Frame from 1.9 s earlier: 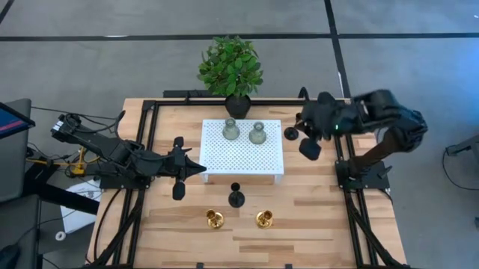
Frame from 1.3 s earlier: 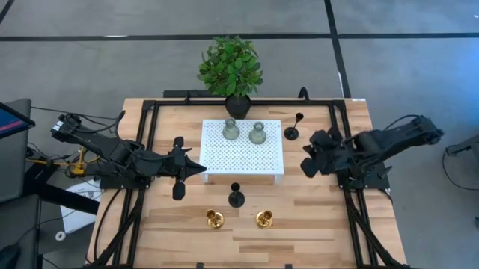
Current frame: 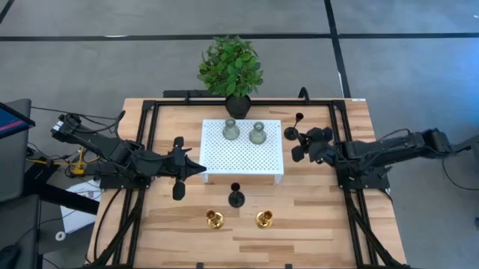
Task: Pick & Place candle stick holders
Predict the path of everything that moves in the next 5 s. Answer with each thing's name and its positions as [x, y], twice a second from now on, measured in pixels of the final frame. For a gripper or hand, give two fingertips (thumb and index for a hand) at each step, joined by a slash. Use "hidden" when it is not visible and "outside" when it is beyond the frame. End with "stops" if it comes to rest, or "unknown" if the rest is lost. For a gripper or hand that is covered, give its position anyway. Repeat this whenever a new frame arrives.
black candlestick holder: [294, 128] [294, 128] [294, 128] [293, 127] [301, 117] [294, 114] [272, 140] [247, 145] [231, 145] [229, 144] [227, 144]
right gripper: [296, 136]/[301, 133] [293, 133]/[302, 125] [290, 129]/[298, 122] [292, 124]/[294, 122] [301, 114]/[302, 112] [293, 113]/[295, 110] [269, 137]/[271, 134] [244, 143]/[245, 140] [228, 143]/[229, 140] [225, 141]/[226, 138] [223, 142]/[224, 139]

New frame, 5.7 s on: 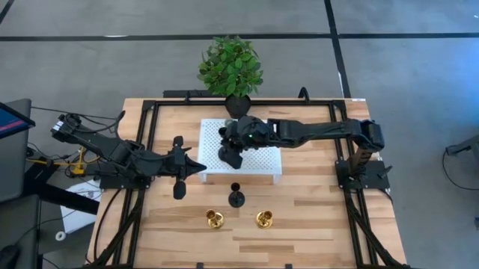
left gripper: [207, 169]/[207, 167] [207, 169]/[207, 167] [207, 169]/[207, 167] [207, 169]/[207, 167] [207, 169]/[207, 167] [209, 172]/[209, 170] [208, 176]/[208, 173] stops
right gripper: [220, 143]/[222, 140] [220, 143]/[222, 140] [224, 144]/[227, 135] [239, 147]/[242, 137] [262, 167]/[264, 156] [254, 187]/[257, 179] [246, 191]/[250, 182] [238, 194]/[242, 186] [236, 195]/[239, 187] [235, 195]/[238, 187] [233, 195]/[235, 187]

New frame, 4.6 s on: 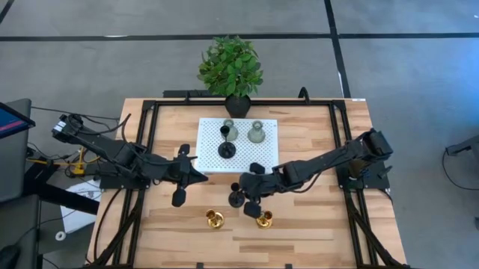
black candlestick holder: [237, 196] [237, 196] [237, 196] [237, 196] [241, 181] [247, 152] [248, 143] stops
right gripper: [235, 195]/[237, 187] [233, 195]/[234, 187] [232, 195]/[232, 189] [234, 194]/[234, 191] [238, 179]/[238, 176] [242, 148]/[243, 145] [242, 137]/[243, 134] [241, 138]/[243, 135] [240, 138]/[241, 135] [239, 139]/[241, 135] [242, 142]/[244, 132]

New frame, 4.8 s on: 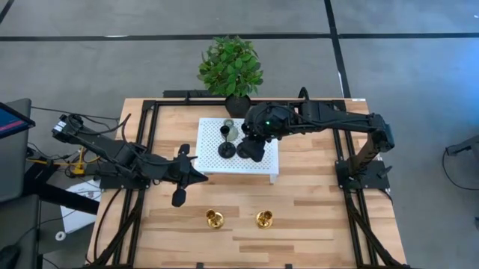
right gripper: [241, 141]/[242, 133] [244, 143]/[246, 132] [257, 144]/[258, 135] [263, 143]/[263, 137] [262, 142]/[262, 140] [263, 142]/[263, 139] [263, 138]/[263, 136] [263, 135]/[263, 133] [258, 130]/[259, 127] [260, 131]/[261, 129] [264, 134]/[264, 132]

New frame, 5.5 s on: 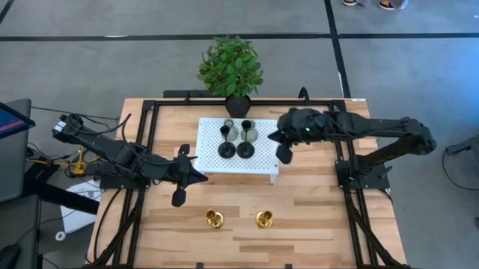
right gripper: [267, 137]/[268, 135] [282, 164]/[283, 162] [287, 189]/[288, 187] [279, 209]/[280, 207] [270, 218]/[271, 215] [265, 219]/[267, 215] [269, 223]/[269, 212] [274, 218]/[274, 206] [276, 220]/[275, 207] [273, 224]/[273, 209] [270, 224]/[270, 209]
person's hand: outside outside outside outside outside outside outside [365, 52]/[359, 55] [441, 134]/[434, 137] [434, 189]/[426, 187] outside

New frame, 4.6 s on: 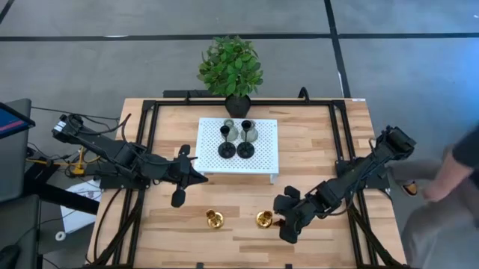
brass candlestick holder: [264, 219] [264, 219] [264, 219] [262, 227] [257, 203] [251, 175] [251, 163] [251, 162] stops
right gripper: [272, 224]/[272, 210] [269, 224]/[270, 209] [258, 229]/[261, 214] [258, 226]/[260, 219] [253, 200]/[254, 195] [247, 173]/[249, 168] [247, 161]/[249, 156] [247, 160]/[249, 155] [245, 159]/[246, 154] stops

